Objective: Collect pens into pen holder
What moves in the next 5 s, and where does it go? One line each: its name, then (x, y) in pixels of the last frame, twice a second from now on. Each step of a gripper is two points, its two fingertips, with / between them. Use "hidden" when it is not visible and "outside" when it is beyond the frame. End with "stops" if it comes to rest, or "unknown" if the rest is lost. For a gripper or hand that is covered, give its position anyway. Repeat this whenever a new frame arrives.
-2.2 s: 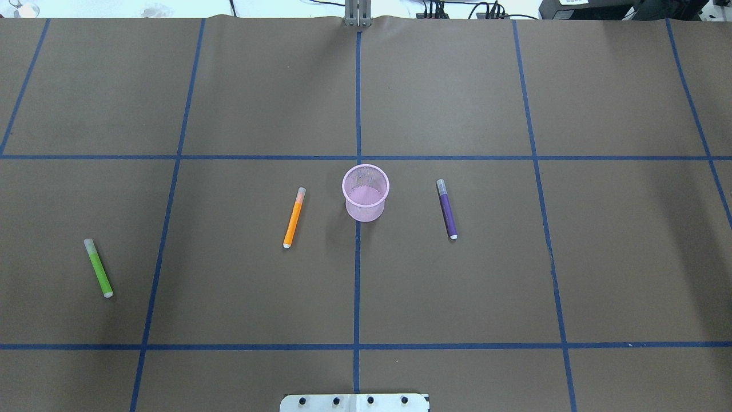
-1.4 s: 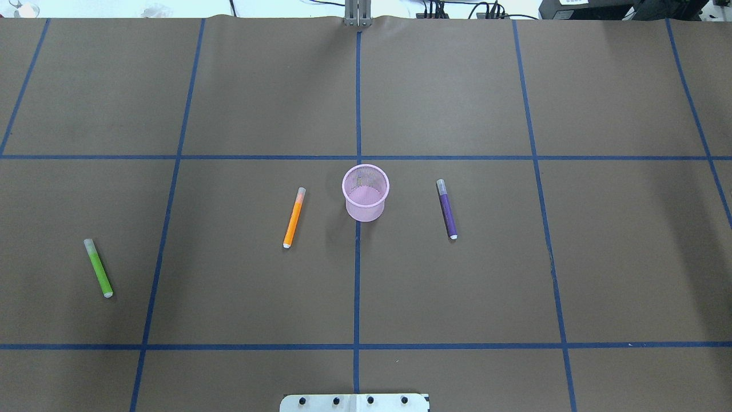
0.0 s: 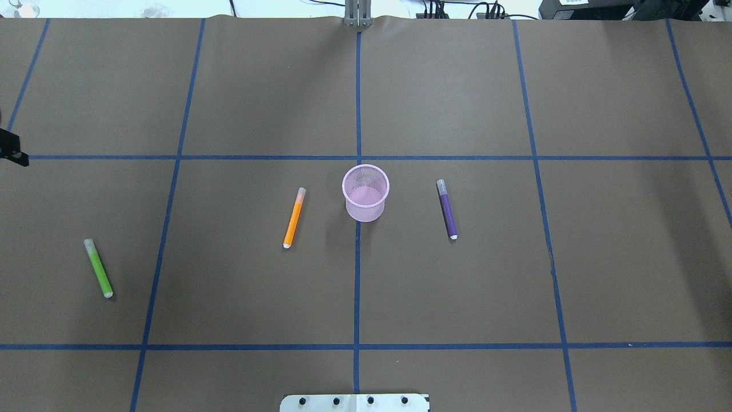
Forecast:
green pen: (98, 268) (98, 268) (98, 268) (98, 268) (98, 268) (98, 268) (98, 268) (98, 268) (98, 268) (97, 270) (95, 250)
robot's left gripper: outside/(23, 163) (31, 224)/(79, 207) (50, 250)/(97, 234) (64, 258)/(109, 243) (74, 260)/(111, 248) (80, 259)/(108, 250) (81, 259)/(107, 251) (81, 259)/(106, 252) (85, 259)/(104, 253) (91, 257)/(100, 254) (86, 233)/(94, 231)

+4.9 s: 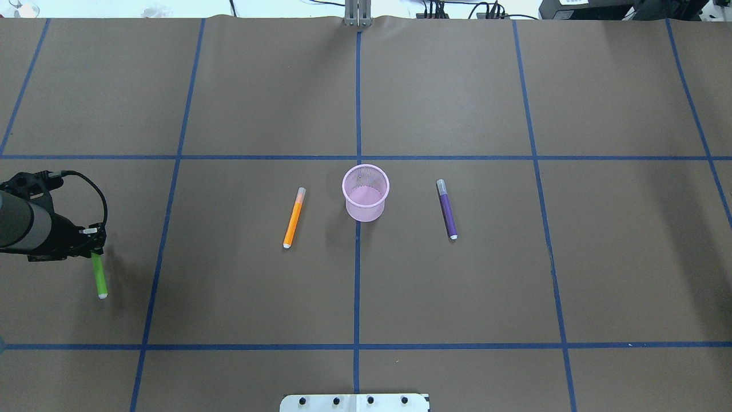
green pen: (98, 268) (93, 177) (137, 89) (200, 76) (233, 76) (247, 77) (252, 80) stops
robot's left gripper: (89, 244)/(98, 241) (87, 161)/(96, 160) (130, 65)/(139, 64) (195, 56)/(205, 56) (230, 56)/(239, 56) (242, 58)/(252, 59) (246, 60)/(255, 61) stops
robot's right gripper: outside outside outside outside outside outside outside (730, 209)/outside stops

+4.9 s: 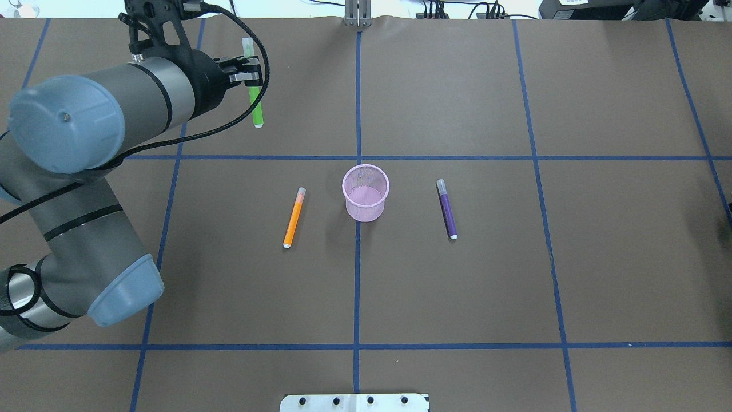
green pen: (253, 82) (252, 84) (251, 85) (250, 86) (250, 86) (251, 86) (252, 86) (253, 85) (264, 88) (285, 101) (308, 117)
yellow pen: hidden hidden hidden hidden hidden hidden hidden hidden (725, 179) (702, 143) (687, 118)
robot's left gripper: (247, 63)/(257, 63) (246, 64)/(255, 65) (245, 65)/(254, 65) (245, 66)/(254, 66) (244, 67)/(254, 67) (245, 66)/(254, 66) (246, 66)/(255, 66) (246, 65)/(255, 66) (256, 68)/(266, 68) (291, 87)/(300, 87) (331, 110)/(340, 111)
robot's right gripper: (731, 212)/outside (731, 213)/outside (731, 214)/outside outside outside outside outside outside (721, 184)/(729, 184) (683, 118)/(690, 118) (664, 76)/(671, 75)

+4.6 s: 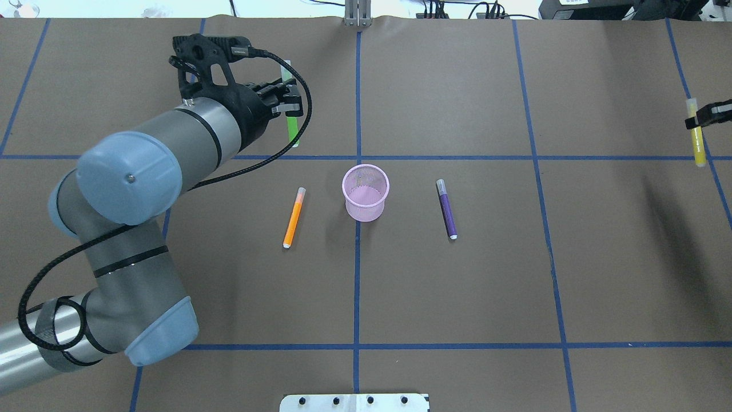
green pen: (291, 104) (314, 121) (337, 138) (360, 155) (362, 174) (367, 187) stops
yellow pen: (695, 133) (684, 113) (672, 93) (661, 73) (658, 73) (655, 72) (645, 55) (627, 40) (582, 42) (535, 61) (507, 72)
robot's left gripper: (302, 91)/(312, 92) (334, 116)/(343, 116) (347, 125)/(355, 126) (359, 147)/(367, 148) (357, 159)/(365, 160) (362, 155)/(379, 158) (353, 142)/(397, 148) (319, 112)/(365, 117) (276, 130)/(323, 132) (268, 163)/(312, 166) (276, 188)/(315, 192)
robot's right gripper: (675, 102)/(683, 101) (662, 72)/(669, 71) (656, 67)/(662, 67) (653, 66)/(660, 65) (650, 67)/(657, 66) (648, 65)/(655, 64) (638, 52)/(644, 50) (623, 30)/(630, 28) (566, 36)/(573, 33) (522, 56)/(529, 54) (500, 63)/(508, 60)

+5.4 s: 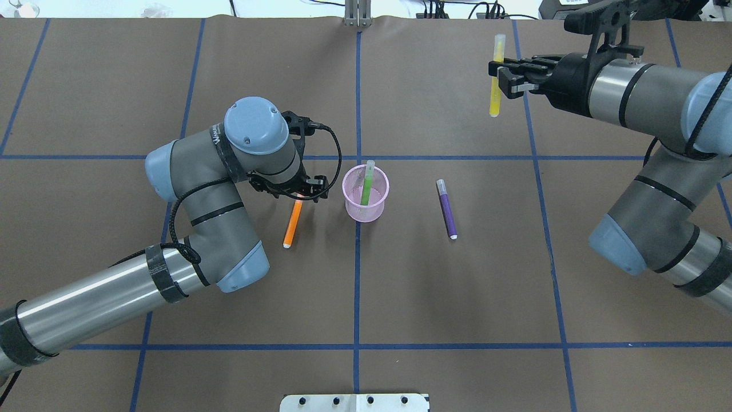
yellow pen: (498, 76) (494, 77) (494, 77) (493, 78) (493, 78) (492, 77) (464, 80) (430, 84) (393, 106) (363, 142) (360, 152)
orange pen: (294, 217) (294, 217) (294, 217) (294, 217) (294, 217) (298, 216) (283, 169) (265, 114) (253, 97) (246, 93) (245, 92)
robot's left gripper: (280, 195)/(316, 200) (286, 203)/(314, 207) (286, 206)/(311, 209) (289, 207)/(308, 209) (293, 208)/(304, 210) (297, 206)/(304, 207) (288, 166)/(296, 167) (261, 101)/(269, 101) (248, 85)/(257, 85) stops
robot's right gripper: (490, 68)/(497, 65) (487, 69)/(494, 66) (486, 70)/(493, 67) (486, 70)/(493, 67) (486, 70)/(493, 68) (485, 70)/(492, 67) (468, 60)/(476, 57) (420, 76)/(428, 74) (369, 109)/(378, 107) (353, 133)/(361, 130) (350, 145)/(358, 142)

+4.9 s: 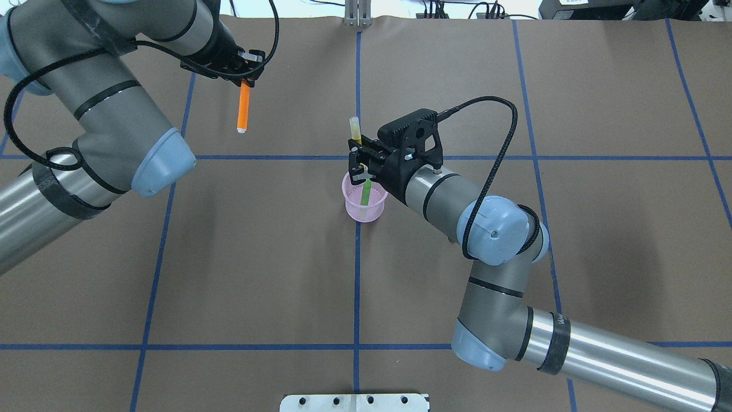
yellow pen: (359, 150) (361, 160) (363, 181) stops
orange pen: (245, 92) (245, 92) (244, 90) (249, 75) (256, 58) (280, 78) (301, 96) (307, 100) stops
robot's left gripper: (243, 83)/(252, 84) (243, 84)/(252, 84) (243, 82)/(251, 82) (242, 72)/(251, 72) (255, 44)/(264, 45) (280, 67)/(288, 68) (299, 81)/(308, 83) (304, 85)/(312, 86) (304, 87)/(313, 88) stops
robot's right gripper: (350, 142)/(358, 139) (353, 154)/(360, 151) (340, 161)/(365, 150) (329, 145)/(373, 129) (374, 116)/(420, 109) (460, 107)/(506, 112) (464, 141)/(509, 147) (439, 169)/(481, 172) (429, 195)/(469, 194) (437, 202)/(470, 198) (438, 203)/(466, 199)

